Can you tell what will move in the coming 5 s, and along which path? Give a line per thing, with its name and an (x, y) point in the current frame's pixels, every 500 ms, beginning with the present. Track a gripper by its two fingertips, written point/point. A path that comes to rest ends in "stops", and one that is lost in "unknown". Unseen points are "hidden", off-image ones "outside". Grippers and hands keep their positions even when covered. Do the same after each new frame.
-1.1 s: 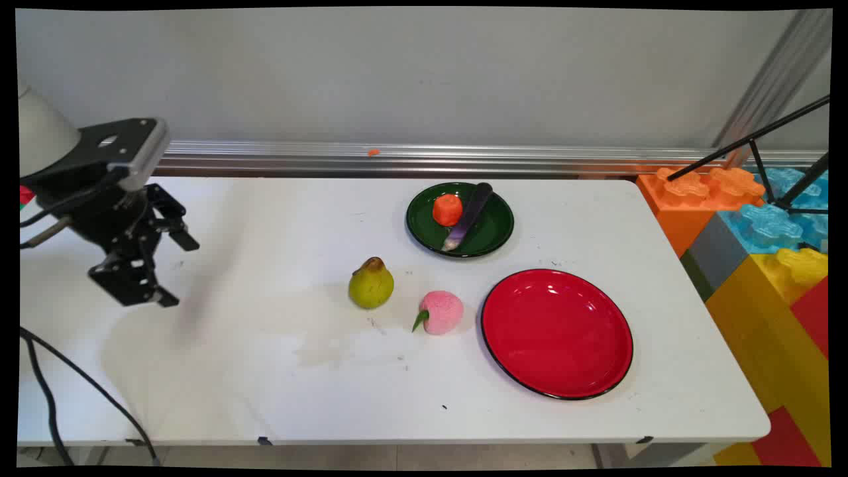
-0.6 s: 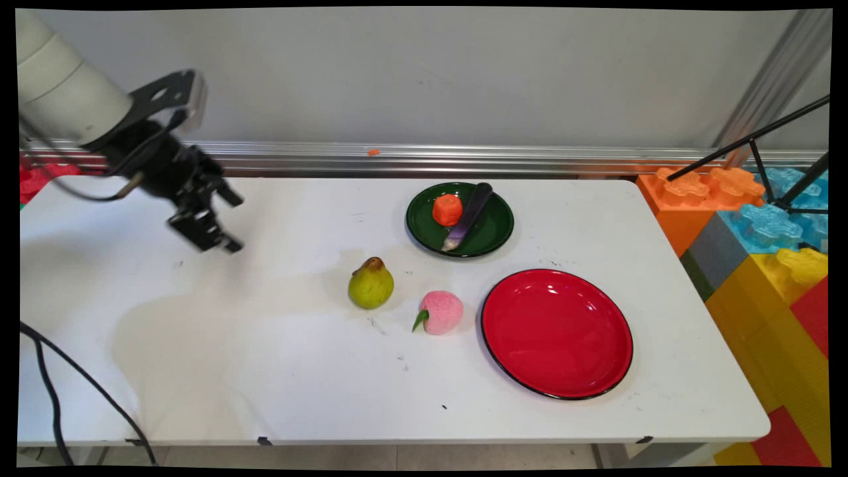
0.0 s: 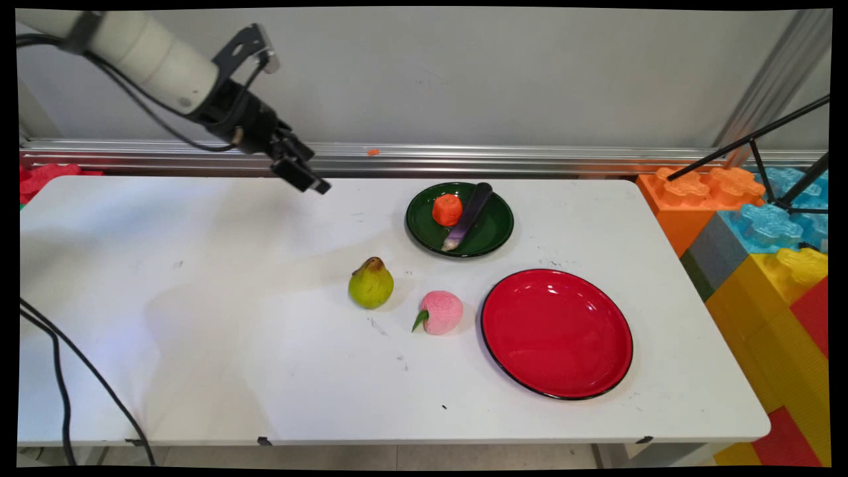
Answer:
small orange fruit: (448, 209) (448, 209) (448, 209) (448, 209) (448, 209) (448, 209) (448, 209) (448, 208) (449, 204) (452, 192) (466, 171)
black robot gripper: (311, 155)/(326, 188) (345, 158)/(361, 188) (377, 161)/(394, 188) (408, 166)/(424, 190) (426, 177)/(442, 199) (431, 187)/(447, 208) (435, 194)/(449, 211) (440, 197)/(451, 210) (443, 195)/(454, 207) (448, 185)/(458, 194) (464, 167)/(475, 170)

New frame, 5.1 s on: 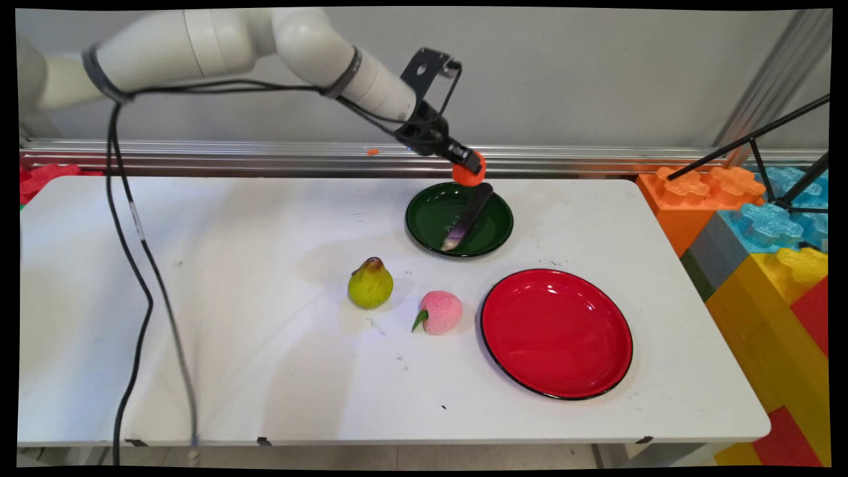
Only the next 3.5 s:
small orange fruit: (468, 168) (464, 166) (464, 190) (466, 223) (446, 244) (432, 261) (432, 267) (432, 274)
black robot gripper: (466, 164)/(477, 167) (463, 169)/(476, 158) (464, 194)/(478, 179) (466, 227)/(482, 213) (447, 250)/(461, 235) (433, 267)/(447, 252) (433, 274)/(447, 257) (432, 280)/(448, 262)

